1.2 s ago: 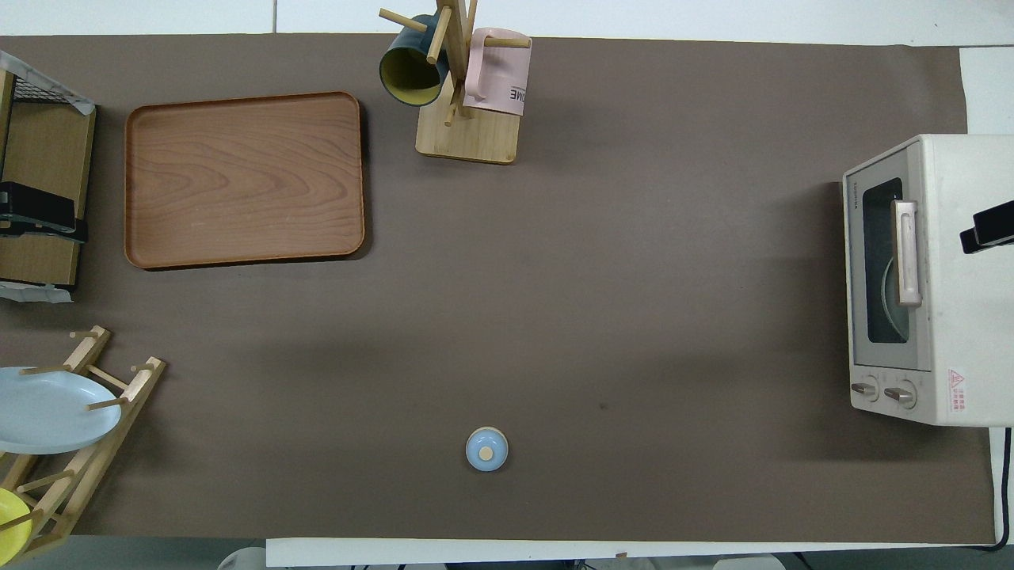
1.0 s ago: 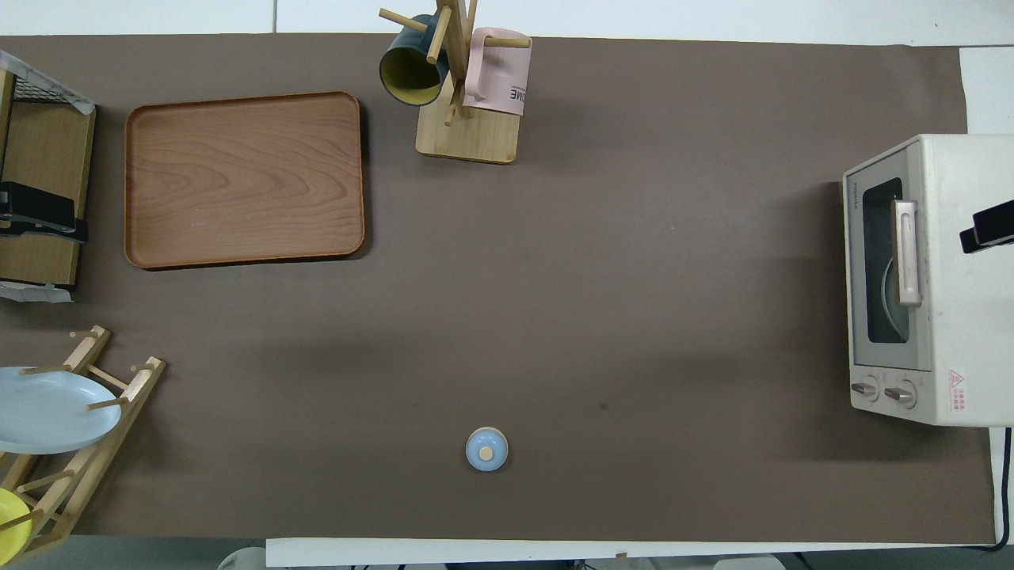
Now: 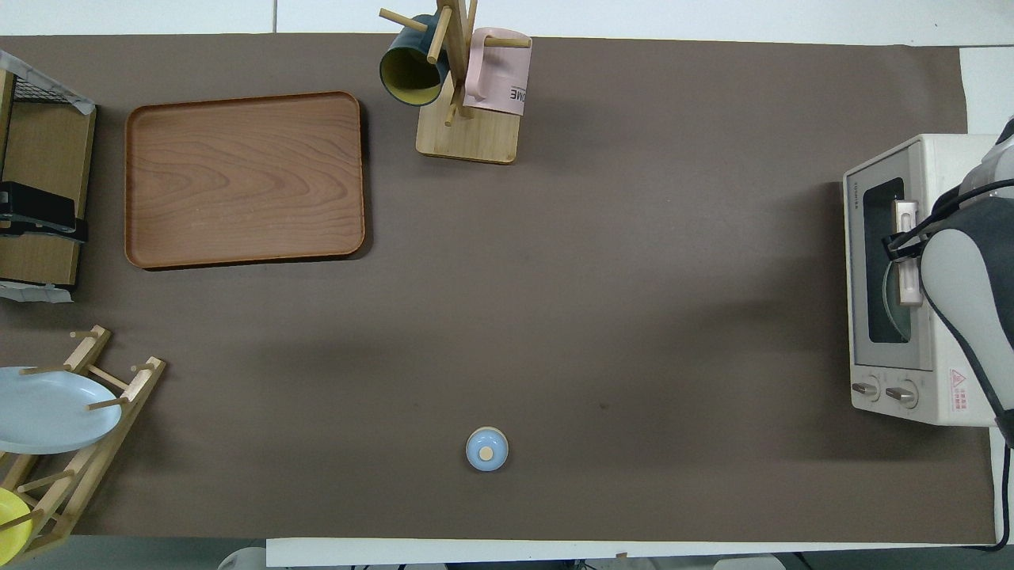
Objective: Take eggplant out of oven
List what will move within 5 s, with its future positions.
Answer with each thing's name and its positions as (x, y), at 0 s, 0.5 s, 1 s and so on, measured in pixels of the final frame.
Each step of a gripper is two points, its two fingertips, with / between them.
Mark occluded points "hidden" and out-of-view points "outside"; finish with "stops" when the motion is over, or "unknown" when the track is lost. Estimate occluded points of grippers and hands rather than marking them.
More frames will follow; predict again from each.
toaster oven door: (887, 258) (883, 258) (841, 262) (803, 267) stops
pale green plate: (935, 293) (935, 293) (935, 293) (935, 293) (913, 295) (875, 298) hidden hidden (496, 306) stops
robot's left gripper: (78, 231)/outside (78, 231)/outside (78, 231)/outside (78, 231)/outside (78, 231)/outside (78, 231)/outside (79, 231)/outside (20, 248)/outside (68, 274)/outside (304, 279)/(245, 311) (507, 266)/(468, 306)
robot's right gripper: (901, 254)/(899, 254) (904, 254)/(903, 254) (792, 254)/(791, 254) (737, 251)/(736, 252) (835, 256)/(796, 260) (825, 279)/(795, 281) (786, 272)/(784, 272) (559, 284)/(557, 284) (444, 296)/(437, 295) (588, 211)/(567, 210) (700, 250)/(698, 250)

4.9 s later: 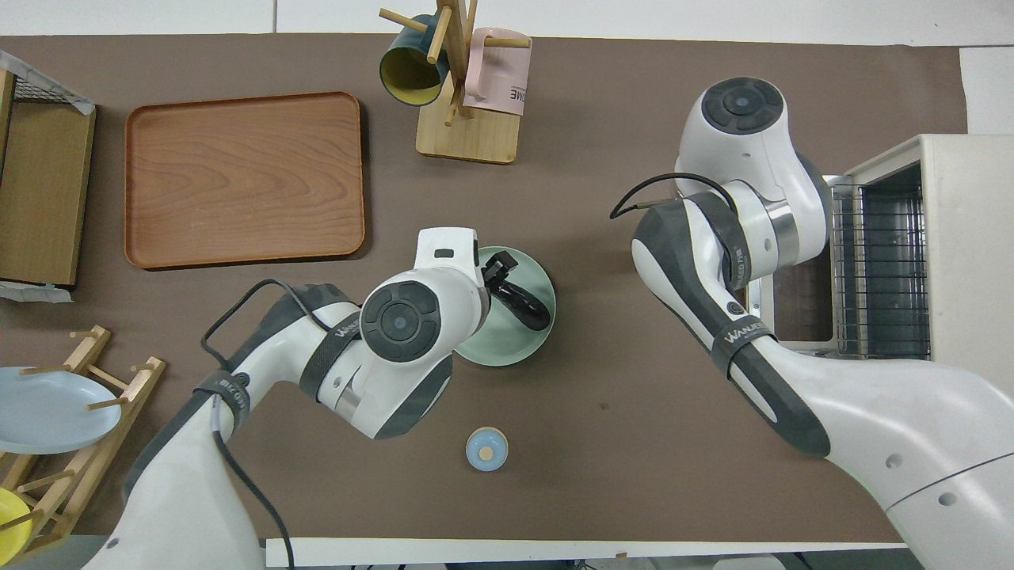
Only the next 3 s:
toaster oven door: (799, 269) (801, 268) (826, 263) (887, 258) stops
dark eggplant: (509, 298) (503, 298) (441, 291) (278, 234) (239, 198) stops
robot's left gripper: (496, 270)/(457, 310) (506, 271)/(486, 290) (454, 269)/(440, 279) (270, 215)/(254, 219) (252, 173)/(221, 181) (188, 211)/(120, 228) unknown
robot's right gripper: (688, 246)/(685, 247) (737, 254)/(736, 254) (775, 243)/(774, 244) (900, 230)/(875, 239) outside/(964, 241) outside/(958, 249) unknown

